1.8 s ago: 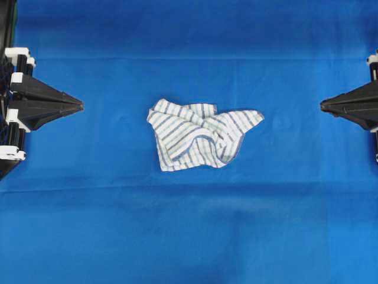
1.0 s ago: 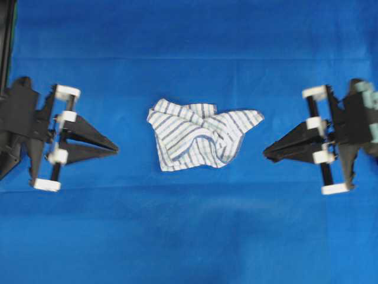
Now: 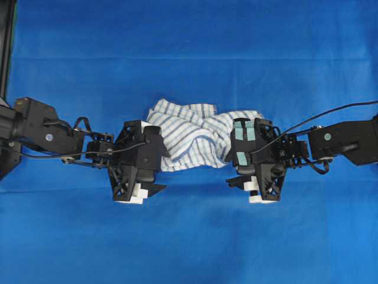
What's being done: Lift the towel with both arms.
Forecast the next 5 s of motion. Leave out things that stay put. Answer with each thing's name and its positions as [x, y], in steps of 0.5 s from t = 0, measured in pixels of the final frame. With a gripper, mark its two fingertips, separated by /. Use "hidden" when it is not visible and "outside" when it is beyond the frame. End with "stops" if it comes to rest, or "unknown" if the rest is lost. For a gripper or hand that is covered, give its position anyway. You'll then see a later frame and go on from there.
blue-striped white towel: [199, 135] [199, 134] [197, 137] [185, 137] [186, 133] [190, 128] [201, 152] [206, 167] [206, 167] [209, 166] [210, 165]
robot's left gripper: [171, 158]/[166, 194] [171, 163]/[171, 170] [169, 163]/[168, 167] [156, 144]/[155, 149] [136, 117]/[136, 123] [140, 117]/[139, 123] [142, 93]/[134, 151] [148, 123]/[138, 176] [168, 165]/[157, 206] [177, 187]/[166, 223] [179, 187]/[171, 216]
robot's right gripper: [227, 188]/[225, 154] [223, 171]/[223, 156] [224, 167]/[223, 156] [237, 144]/[235, 130] [253, 121]/[251, 103] [253, 121]/[252, 103] [254, 141]/[250, 82] [245, 152]/[241, 96] [240, 195]/[232, 151] [233, 212]/[225, 173] [229, 213]/[222, 178]

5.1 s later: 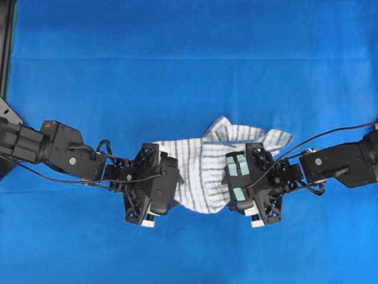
blue-striped white towel: [210, 165] [212, 168] [214, 171] [210, 117] [211, 123] [207, 120] [205, 126] stops
robot's left gripper: [178, 190]/[172, 212] [171, 197]/[170, 200] [170, 158]/[170, 163] [151, 103]/[151, 108] [148, 96]/[148, 102] [152, 94]/[151, 107] [155, 74]/[151, 130] [161, 109]/[155, 156] [168, 131]/[163, 169] [172, 138]/[167, 173] [166, 151]/[166, 157]
robot's right gripper: [228, 212]/[222, 179] [224, 201]/[220, 188] [229, 175]/[226, 159] [241, 125]/[239, 105] [244, 119]/[243, 99] [237, 111]/[237, 89] [237, 129]/[236, 70] [235, 147]/[233, 95] [230, 173]/[226, 132] [224, 183]/[221, 146] [223, 170]/[223, 155]

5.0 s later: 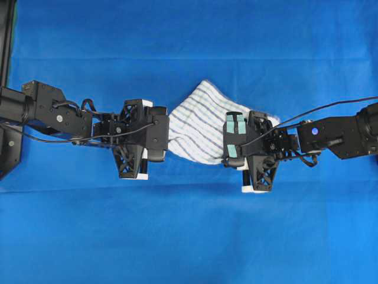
blue-striped white towel: [204, 128] [200, 127] [191, 140] [188, 129] [185, 118] [193, 128] [210, 146] [214, 145] stops
robot's left gripper: [167, 150]/[166, 157] [164, 149]/[163, 153] [155, 133]/[155, 137] [141, 114]/[140, 120] [141, 111]/[140, 117] [146, 96]/[141, 128] [145, 87]/[138, 140] [146, 129]/[137, 173] [151, 145]/[143, 180] [157, 152]/[149, 184] [148, 166]/[148, 169]
robot's right gripper: [223, 170]/[223, 154] [223, 163]/[222, 151] [228, 141]/[228, 126] [244, 103]/[244, 85] [245, 99]/[245, 79] [246, 103]/[246, 75] [246, 122]/[247, 62] [233, 153]/[232, 105] [227, 188]/[223, 148] [220, 200]/[216, 163] [219, 187]/[218, 176]

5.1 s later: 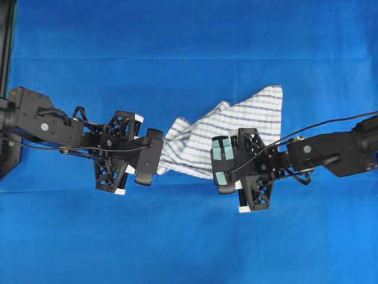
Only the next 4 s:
blue-striped white towel: [214, 142] [196, 139] [194, 125] [192, 108] [196, 114] [198, 128] [198, 136] stops
robot's left gripper: [148, 166]/[147, 169] [145, 156]/[143, 160] [132, 128]/[131, 133] [131, 113]/[130, 118] [134, 112]/[133, 117] [140, 87]/[128, 144] [139, 97]/[128, 150] [152, 126]/[143, 170] unknown
robot's right gripper: [220, 186]/[218, 174] [229, 164]/[227, 149] [237, 113]/[237, 94] [240, 102]/[240, 83] [242, 104]/[242, 84] [240, 122]/[242, 61] [239, 129]/[241, 71] [235, 153]/[236, 106] unknown

